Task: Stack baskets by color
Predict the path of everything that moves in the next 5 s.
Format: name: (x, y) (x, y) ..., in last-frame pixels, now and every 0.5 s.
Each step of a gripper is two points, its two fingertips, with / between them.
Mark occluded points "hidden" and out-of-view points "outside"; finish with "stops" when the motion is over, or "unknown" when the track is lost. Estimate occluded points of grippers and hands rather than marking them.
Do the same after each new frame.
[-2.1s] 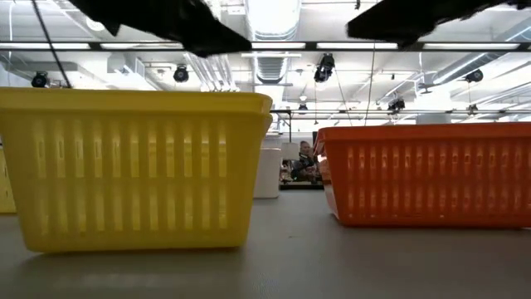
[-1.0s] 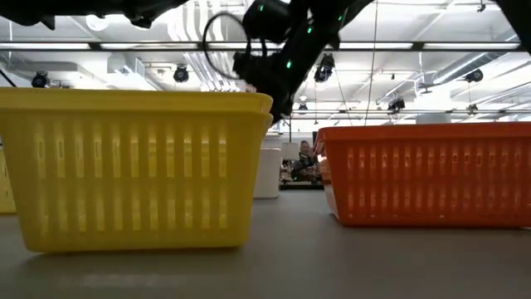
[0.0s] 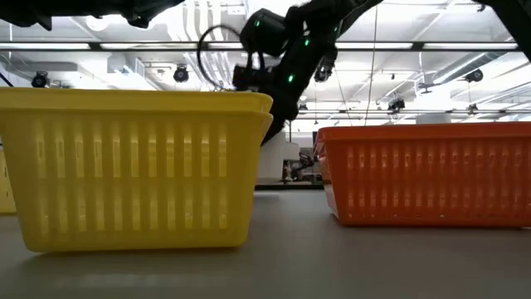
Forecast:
white plastic bin: (256, 154) (290, 113) (332, 99) (369, 120) (374, 139) (374, 146) (374, 148) (374, 148) hidden hidden hidden
robot's right gripper: (254, 147)/(254, 147) (290, 102)/(290, 102) (347, 89)/(347, 89) (383, 106)/(383, 106) (385, 122)/(385, 122) (385, 130)/(385, 130) (385, 130)/(385, 130) (385, 130)/(383, 129) (375, 110)/(374, 111) (352, 89)/(351, 90) (328, 68)/(328, 69)

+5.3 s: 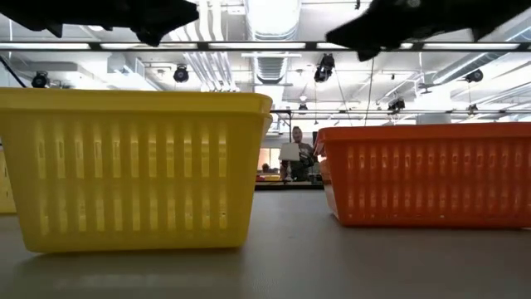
robot's left gripper: (195, 11)/(193, 5) (214, 37)/(212, 29) (224, 53)/(222, 46) (224, 54)/(223, 47) (225, 52)/(223, 43) (234, 55)/(233, 45) (234, 56)/(232, 46) (152, 81)/(153, 68) (67, 124)/(73, 120) (43, 134)/(46, 130) outside
robot's right gripper: (328, 38)/(328, 38) (342, 54)/(342, 54) (342, 59)/(342, 59) stops

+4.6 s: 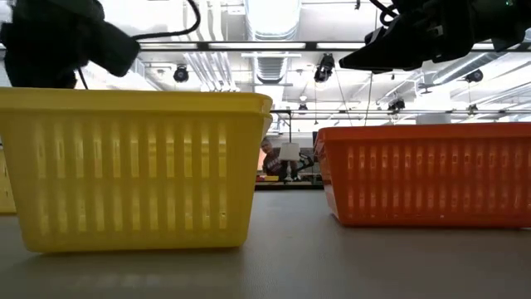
yellow slotted basket: (17, 174) (17, 174) (17, 174) (22, 166) (39, 143) (91, 92) (143, 40) (143, 56) (141, 82) (139, 95) (138, 99)
robot's left gripper: (38, 127)/(39, 121) outside outside outside (38, 115)/(38, 115) outside outside outside (164, 26)/outside (182, 2)/outside (181, 25)/(180, 24)
robot's right gripper: (344, 61)/(342, 62) (344, 61)/(342, 61) (344, 61)/(342, 62) (344, 61)/(342, 62) (344, 61)/(342, 62) (345, 61)/(343, 62) (348, 57)/(346, 58) (368, 38)/(364, 40) (374, 31)/(370, 33) stops

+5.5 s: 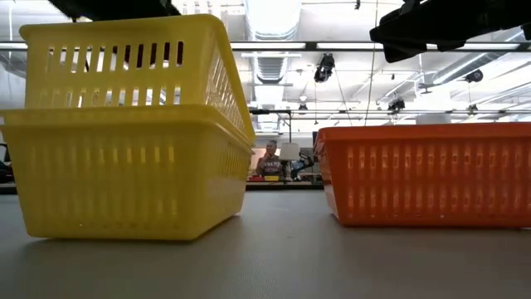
yellow slotted basket: (138, 102) (138, 102) (138, 102) (138, 104) (150, 105) (165, 105) (158, 133) (154, 156) (154, 156) (155, 156) (161, 158)
nested pair of yellow baskets: (129, 171) (129, 171) (129, 171) (129, 171) (142, 171) (157, 171) (155, 171) (155, 171) (155, 171) (156, 171) (161, 173)
robot's left gripper: (186, 48)/(186, 48) outside outside (160, 25)/(140, 0) (148, 24)/(148, 23) (171, 9)/(171, 9) (160, 45)/(151, 36) (198, 25)/(173, 9) (237, 57)/(225, 55) (234, 130)/(230, 131) (208, 156)/(203, 159)
robot's right gripper: (375, 33)/(371, 35) (375, 32)/(371, 35) (375, 33)/(371, 35) (375, 33)/(371, 35) (375, 33)/(371, 35) (375, 33)/(371, 35) (375, 32)/(371, 35) (375, 32)/(371, 35) (375, 35)/(371, 39) (380, 57)/(377, 61) (413, 24)/(409, 30)

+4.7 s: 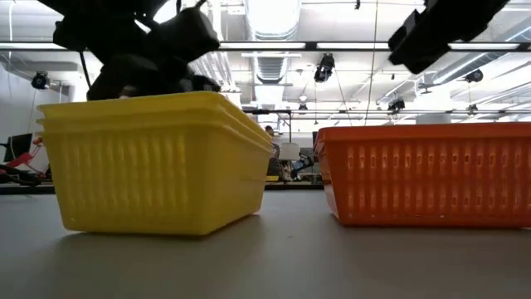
yellow slotted basket: (155, 155) (165, 160) stops
orange slotted basket: hidden hidden hidden hidden hidden hidden hidden (521, 46) (462, 51) (400, 62) (401, 71)
robot's left gripper: (227, 141)/(222, 143) (208, 144)/(203, 146) (224, 67)/(220, 67) (225, 39)/(221, 39) (227, 35)/(223, 34) (228, 32)/(225, 31) (229, 31)/(225, 31) (230, 23)/(228, 24) outside outside outside
robot's right gripper: (392, 55)/(388, 59) (430, 1)/(424, 9) outside outside outside outside outside outside (484, 16)/(484, 17) (406, 33)/(406, 33) (399, 49)/(398, 49)

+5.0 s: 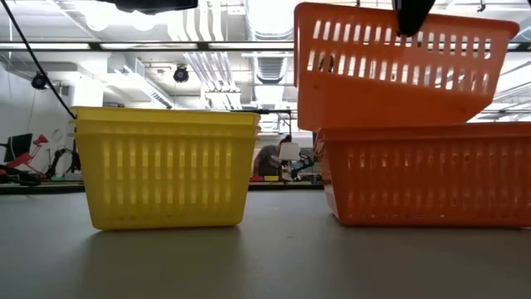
orange slotted basket: (401, 71) (423, 93) (432, 133) (434, 144) (435, 156) (436, 165) stops
robot's left gripper: outside outside outside (175, 4)/(168, 2) outside (111, 10)/(103, 10) (110, 9)/(104, 7) (122, 37)/(118, 36) stops
robot's right gripper: (399, 49)/(398, 49) (417, 71)/(417, 71) (426, 83)/(420, 85) (362, 33)/(350, 35) (289, 25)/(289, 25) (376, 27)/(376, 27) (427, 30)/(427, 30) (439, 37)/(439, 37) (434, 47)/(434, 47) stops

